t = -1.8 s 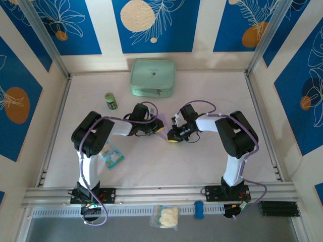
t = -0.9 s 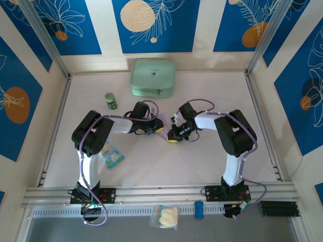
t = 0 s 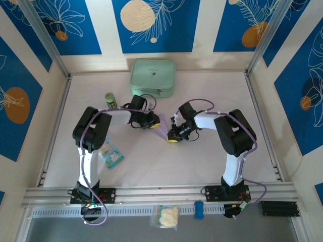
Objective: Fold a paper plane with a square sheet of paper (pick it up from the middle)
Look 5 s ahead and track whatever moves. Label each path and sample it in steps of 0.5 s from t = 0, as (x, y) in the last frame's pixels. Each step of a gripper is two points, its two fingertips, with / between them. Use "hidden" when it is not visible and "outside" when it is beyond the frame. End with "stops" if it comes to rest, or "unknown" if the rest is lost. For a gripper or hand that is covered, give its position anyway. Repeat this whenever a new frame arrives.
robot's left gripper: (157, 124)/(159, 123) (154, 121)/(156, 120) (144, 111)/(146, 110) (157, 118)/(159, 118) (161, 124)/(163, 124) (161, 125)/(162, 124) (161, 124)/(162, 124) (161, 124)/(163, 123) (157, 121)/(159, 120) stops
robot's right gripper: (169, 141)/(169, 141) (169, 141)/(169, 141) (170, 141)/(170, 141) (170, 141)/(170, 141) (170, 141)/(170, 141) (170, 141)/(170, 141) (165, 132)/(166, 132) (165, 134)/(166, 134) (166, 134)/(166, 134) (162, 128)/(162, 128) (163, 131)/(163, 131)

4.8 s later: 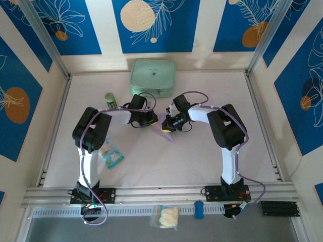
purple folded paper: (160, 126) (160, 126) (160, 126) (160, 126) (160, 126) (160, 126) (160, 125) (158, 120) (157, 117) stops
robot's left gripper: (156, 122)/(157, 121) (156, 122)/(157, 122) (156, 122)/(156, 122) (156, 122)/(156, 122) (155, 120)/(158, 119) (143, 116)/(151, 111) (139, 126)/(149, 118) (140, 124)/(150, 116) (149, 117)/(155, 109) (155, 112)/(157, 108) (156, 111)/(157, 109)
robot's right gripper: (163, 130)/(163, 130) (166, 135)/(166, 135) (170, 139)/(170, 139) (174, 143)/(174, 143) (175, 137)/(177, 138) (168, 122)/(172, 124) (164, 124)/(167, 125) (164, 124)/(164, 124) (161, 113)/(161, 113) stops

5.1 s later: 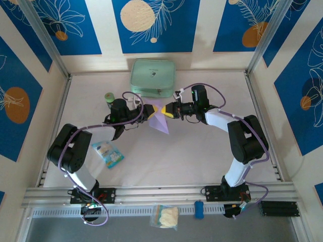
purple folded paper: (157, 115) (151, 114) (140, 111) (138, 115) (146, 121) (153, 124) (155, 125) (155, 125) (159, 126) (165, 128) (165, 128)
robot's left gripper: (156, 111)/(157, 109) (155, 111)/(156, 111) (145, 107)/(146, 107) (143, 114)/(143, 115) (145, 119)/(149, 121) (165, 126)/(174, 126) (153, 124)/(158, 123) (149, 128)/(151, 128) (155, 130)/(157, 130) (160, 132)/(162, 132) (158, 133)/(160, 133)
robot's right gripper: (162, 111)/(162, 112) (168, 108)/(171, 111) (185, 109)/(191, 111) (190, 111)/(196, 114) (191, 112)/(197, 114) (192, 114)/(198, 118) (187, 115)/(193, 119) (179, 121)/(185, 125) (177, 124)/(183, 128) (176, 132)/(181, 136) (175, 131)/(180, 135)

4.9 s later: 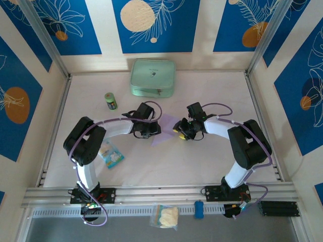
purple folded paper: (165, 128) (164, 128) (164, 128) (164, 128) (164, 128) (166, 126) (170, 122) (174, 124) (174, 125) (175, 127) (176, 129)
robot's left gripper: (158, 133)/(160, 132) (157, 134)/(157, 134) (157, 134)/(158, 134) (157, 134)/(158, 134) (156, 134)/(157, 134) (155, 134)/(157, 132) (154, 123)/(162, 123) (165, 126)/(172, 133) (170, 130)/(174, 136) (172, 132)/(174, 135) (172, 135)/(173, 136)
robot's right gripper: (175, 131)/(180, 135) (173, 132)/(178, 136) (171, 132)/(175, 136) (169, 131)/(173, 135) (169, 130)/(172, 133) (171, 129)/(171, 129) (177, 121)/(177, 121) (180, 124)/(180, 124) (181, 126)/(181, 126) (180, 127)/(180, 127) (179, 127)/(182, 131)

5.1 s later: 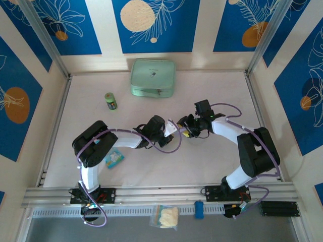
robot's right gripper: (179, 126)/(184, 132) (191, 122)/(197, 129) (192, 126)/(199, 133) (187, 129)/(194, 133) (182, 131)/(190, 135) (179, 131)/(187, 134) stops

